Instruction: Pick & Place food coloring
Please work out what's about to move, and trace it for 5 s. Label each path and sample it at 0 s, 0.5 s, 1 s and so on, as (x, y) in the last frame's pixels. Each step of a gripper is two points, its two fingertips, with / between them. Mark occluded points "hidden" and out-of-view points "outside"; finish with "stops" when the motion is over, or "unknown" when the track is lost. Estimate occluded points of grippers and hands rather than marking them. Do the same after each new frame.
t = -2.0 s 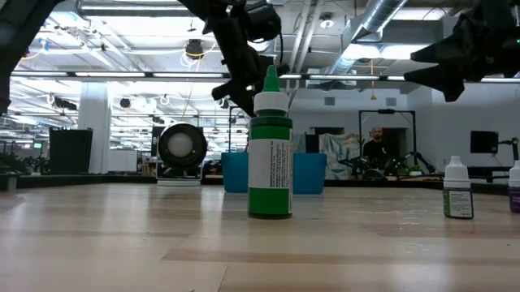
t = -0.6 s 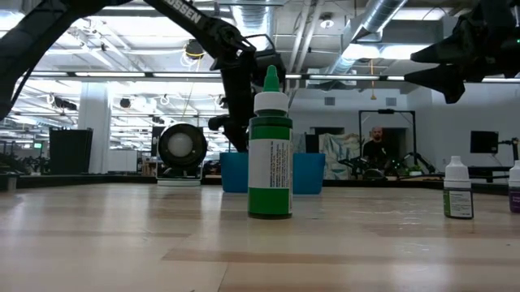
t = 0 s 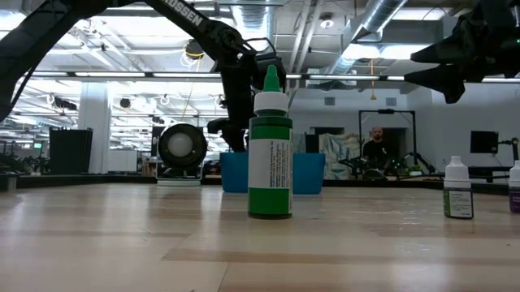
robot's left gripper: (244, 162)/(256, 163) (242, 162)/(253, 164) (241, 162)/(253, 164) (242, 162)/(253, 164) (241, 161)/(252, 164) (240, 156)/(256, 158) (245, 91)/(261, 85) (217, 36)/(236, 23) (207, 29)/(226, 13) (214, 28)/(226, 8) (232, 30)/outside

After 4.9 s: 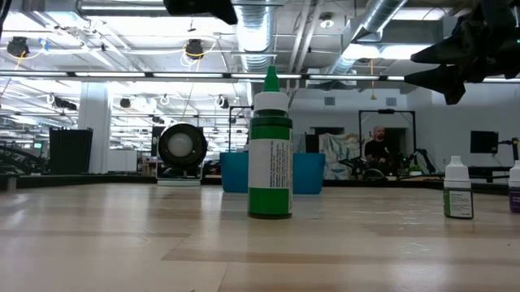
large green food coloring bottle: (271, 144) (271, 144) (271, 144) (271, 144) (271, 144) (271, 144) (267, 145) (262, 146) (268, 136) (286, 114) (299, 91)
robot's left gripper: (234, 25)/outside (240, 36)/outside (242, 56)/(272, 10) (253, 65)/(283, 25) (257, 94)/(290, 56) (254, 109)/(287, 78) (256, 125)/(289, 102) (261, 138)/(289, 120) (270, 131)/(284, 123) (273, 129)/(287, 120) (314, 67)/(328, 56)
robot's right gripper: (409, 63)/(404, 81) (409, 63)/(404, 81) (409, 65)/(404, 82) (411, 75)/(406, 91) (411, 77)/(406, 93) (412, 85)/(408, 99) (412, 86)/(408, 100) stops

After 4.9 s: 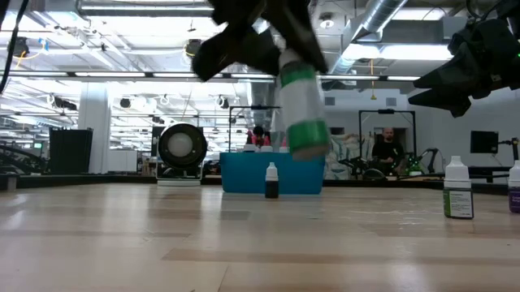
large green food coloring bottle: (300, 96) (296, 74) (292, 53) (288, 43) (283, 81) (279, 115) (275, 140) (271, 151) (270, 158) stops
robot's left gripper: (306, 84)/(320, 72) (322, 5)/outside (303, 10)/(312, 5) (290, 34)/(298, 32) (284, 76)/(292, 75) (283, 109)/(291, 109) (278, 128)/(285, 129) (272, 132)/(279, 133) (275, 145)/(282, 146) (271, 148)/(278, 150) (271, 149)/(280, 151)

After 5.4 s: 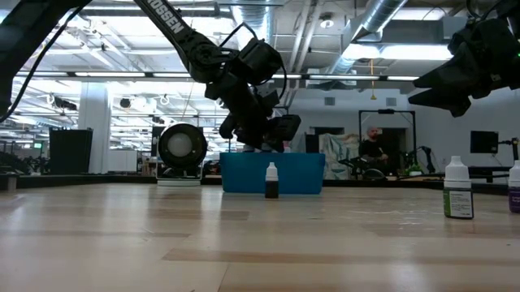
robot's left gripper: (268, 149)/(282, 151) (276, 137)/(292, 139) (283, 121)/(299, 122) (273, 90)/(290, 93) (254, 63)/(275, 64) (208, 32)/(233, 32) (175, 46)/(197, 48) (158, 72)/(174, 68) (148, 95)/(157, 84) (134, 111)/(136, 101) (134, 113)/(132, 101)
robot's right gripper: (413, 89)/(409, 102) (413, 89)/(409, 102) (413, 89)/(409, 102) (413, 89)/(409, 103) (412, 87)/(410, 104) (413, 68)/(406, 88) (409, 47)/(397, 69) (376, 53)/(369, 72) (324, 61)/(320, 75) (265, 93)/(267, 103) (268, 127)/(271, 133)

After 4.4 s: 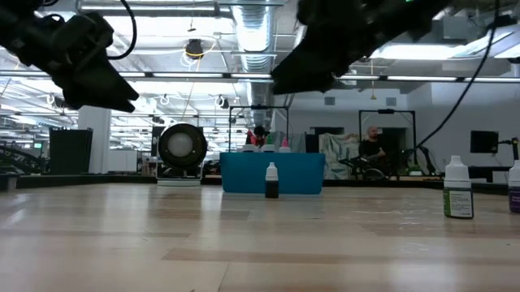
small dark bottle with white cap: (271, 181) (271, 181) (271, 181) (271, 181) (271, 181) (271, 181) (268, 179) (266, 178) (258, 142) (284, 100) (291, 116)
robot's left gripper: (135, 108)/(138, 97) (133, 112)/(132, 100) (141, 111)/(138, 100) (143, 114)/(141, 104) (142, 115)/(139, 105) (141, 116)/(139, 106) (141, 116)/(139, 105) (141, 116)/(139, 105) (141, 117)/(139, 106) (139, 120)/(137, 110) (139, 122)/(137, 112)
robot's right gripper: (273, 81)/(274, 93) (265, 124)/(267, 130) (272, 135)/(277, 140) (265, 154)/(272, 158) (269, 177)/(277, 177) (271, 177)/(276, 177) (271, 177)/(275, 177) (266, 172)/(268, 172) (257, 137)/(259, 138) (284, 96)/(285, 97) (291, 114)/(292, 114)

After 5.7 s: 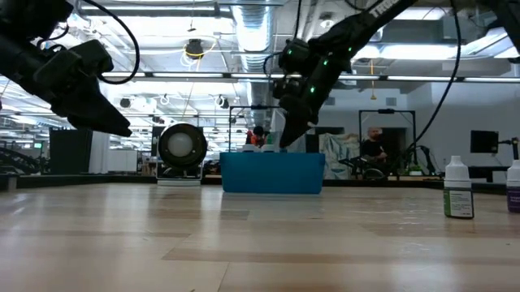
robot's left gripper: (131, 132)/(129, 124) (131, 133)/(129, 124) (131, 133)/(129, 124) (131, 133)/(129, 124) (131, 132)/(129, 124) (131, 132)/(129, 124) (131, 132)/(129, 124) (130, 133)/(128, 124) (130, 133)/(126, 124) (136, 123)/(131, 112) (149, 60)/(133, 41)
robot's right gripper: (282, 147)/(283, 147) (284, 161)/(285, 161) (286, 169)/(287, 168) (284, 166)/(286, 166) (284, 170)/(286, 170) (283, 171)/(286, 170) (287, 165)/(290, 164) (297, 112)/(300, 113) (353, 95)/(353, 98) (405, 78)/(406, 83) (453, 84)/(450, 89)

